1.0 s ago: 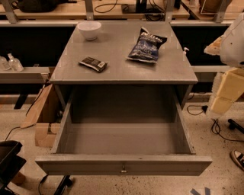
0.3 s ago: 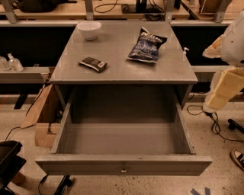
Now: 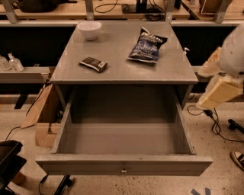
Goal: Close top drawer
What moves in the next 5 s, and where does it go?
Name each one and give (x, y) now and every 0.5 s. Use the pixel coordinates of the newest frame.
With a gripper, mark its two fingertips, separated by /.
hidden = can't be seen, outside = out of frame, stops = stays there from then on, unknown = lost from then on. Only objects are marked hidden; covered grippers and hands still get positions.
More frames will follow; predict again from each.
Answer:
grey top drawer: (124, 130) (124, 130) (124, 130) (124, 130) (124, 130) (124, 129) (124, 124) (124, 118) (124, 113) (124, 110) (124, 106)
robot gripper with yellow fingers: (199, 72)/(198, 106) (195, 115)/(195, 126) (185, 153)/(185, 158) (182, 159)/(182, 163) (173, 175)/(173, 179) (164, 174)/(165, 178) (159, 169)/(160, 173) (156, 161)/(156, 165) (152, 153)/(152, 157) (148, 141)/(148, 144) (144, 133)/(145, 136)

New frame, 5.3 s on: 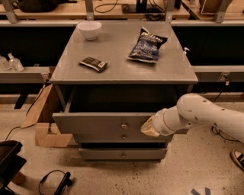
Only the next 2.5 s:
grey top drawer: (124, 103) (124, 102) (124, 99) (124, 97) (124, 96) (124, 94)
robot gripper with yellow fingers: (141, 128)/(142, 131) (140, 127)/(140, 130) (140, 125)/(140, 128) (140, 123)/(140, 126) (140, 121)/(141, 124) (140, 118)/(141, 121)

